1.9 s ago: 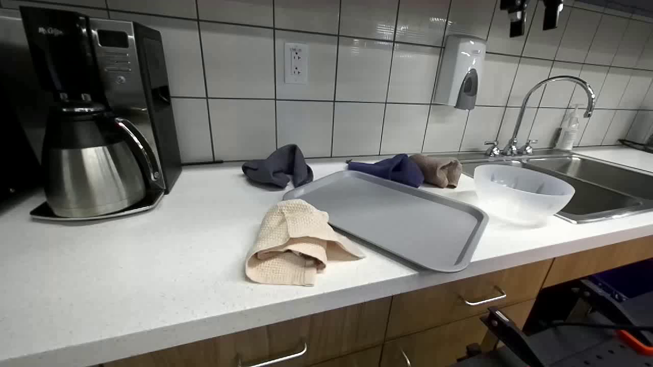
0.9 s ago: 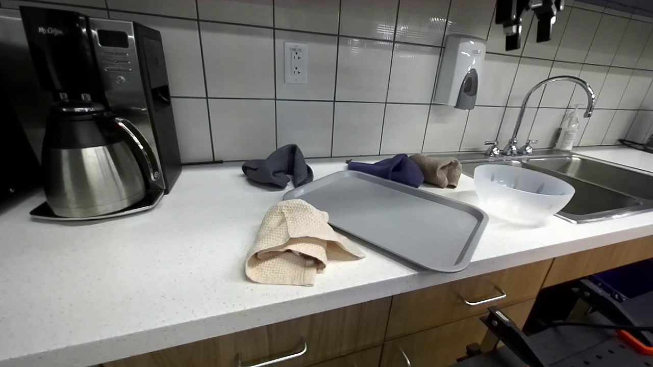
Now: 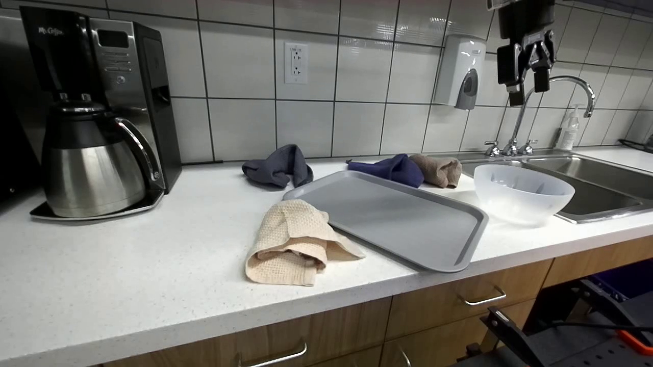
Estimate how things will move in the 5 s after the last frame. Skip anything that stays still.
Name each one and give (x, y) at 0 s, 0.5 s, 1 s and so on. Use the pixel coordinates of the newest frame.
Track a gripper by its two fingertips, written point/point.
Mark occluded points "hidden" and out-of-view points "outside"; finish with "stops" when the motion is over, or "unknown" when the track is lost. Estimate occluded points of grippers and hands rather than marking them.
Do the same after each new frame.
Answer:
gripper: (540, 91)/(520, 104) (534, 114)/(513, 127) (530, 126)/(507, 139) (523, 131)/(500, 143) (506, 135)/(484, 146) (502, 137)/(479, 147) (501, 139)/(479, 149) (499, 154)/(477, 164) (486, 151)/(467, 161) (473, 152)/(454, 162) (459, 156)/(447, 168)

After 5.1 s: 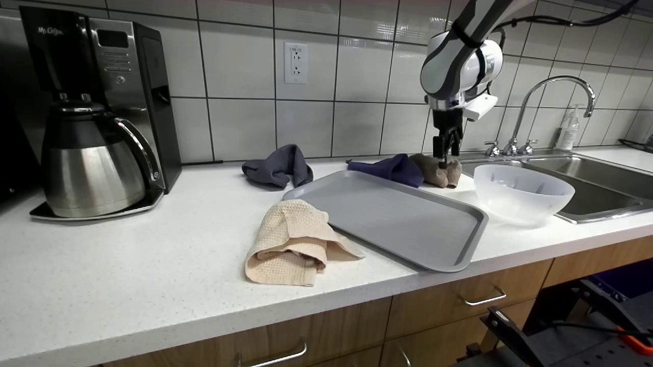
brown towel: (436, 169) (436, 169) (436, 170) (437, 170) (437, 169) (437, 169) (440, 166) (440, 161) (438, 152) (435, 141) (434, 132)
gripper: (455, 156)/(445, 168) (445, 157)/(439, 170) (445, 163)/(439, 176) (446, 169)/(440, 182) (445, 171)/(441, 181) (445, 176)/(444, 178) (449, 174)/(448, 176) (453, 162)/(452, 164) (455, 152)/(453, 154) (455, 137)/(454, 140) (456, 125)/(454, 127)

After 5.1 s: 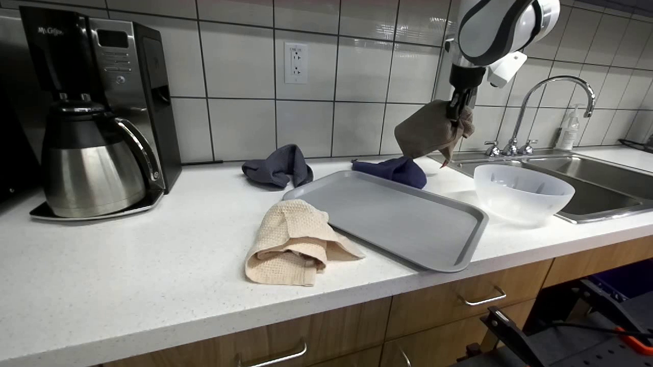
brown towel: (434, 129) (430, 128) (422, 130) (414, 133) (416, 137) (422, 144) (420, 156) (414, 171) (419, 178) (425, 187) (433, 205)
gripper: (456, 123)/(454, 126) (452, 121)/(451, 124) (447, 118)/(445, 121) (437, 121)/(435, 125) (440, 125)/(438, 128) (450, 129)/(448, 132) (446, 140)/(445, 143) (442, 157)/(441, 160) (446, 169)/(445, 172) (452, 176)/(450, 180) (455, 173)/(449, 186)

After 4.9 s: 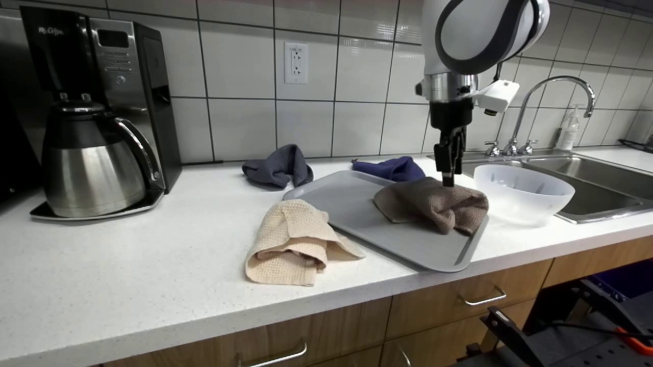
gripper: (455, 174)/(450, 185) (449, 166)/(440, 182) (435, 156)/(422, 170) (426, 156)/(407, 165) (424, 152)/(402, 158) (419, 155)/(396, 159) (414, 162)/(391, 165) (411, 170)/(389, 173) (410, 173)/(389, 176) (402, 175)/(393, 177) (399, 174)/(398, 174)

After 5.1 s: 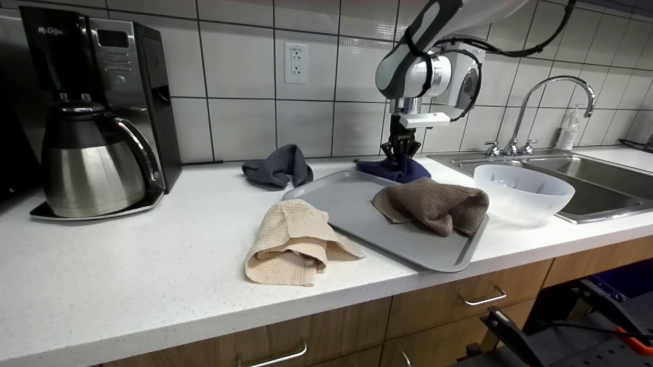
navy blue towel: (398, 171) (409, 166) (417, 160) (422, 153) (411, 147) (396, 147) (382, 152) (376, 158) (378, 165) (382, 173) (383, 179)
gripper: (400, 173)/(398, 173) (410, 160)/(408, 161) (417, 150)/(416, 150) (419, 139)/(418, 139) (407, 130)/(406, 131) (393, 130)/(392, 131) (378, 136)/(377, 137) (372, 141)/(371, 141) (379, 150)/(378, 151) (386, 165)/(385, 166) (392, 171)/(390, 173)

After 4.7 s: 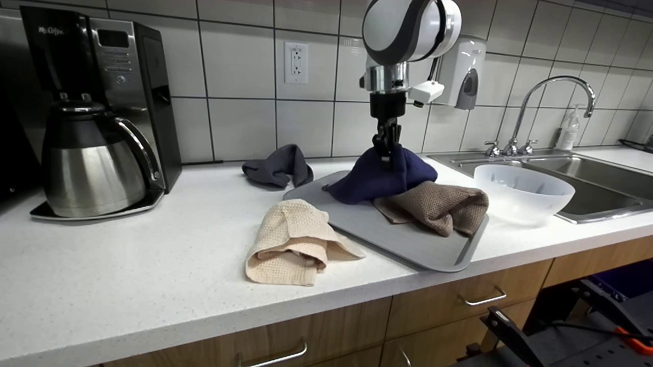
gripper: (388, 169)/(388, 170) (395, 169)/(391, 174) (401, 159)/(392, 171) (407, 156)/(397, 167) (407, 156)/(398, 167) (406, 157)/(396, 169) (390, 154)/(381, 165) (371, 152)/(359, 163) (350, 154)/(338, 166) (334, 152)/(322, 166) (324, 153)/(313, 167)

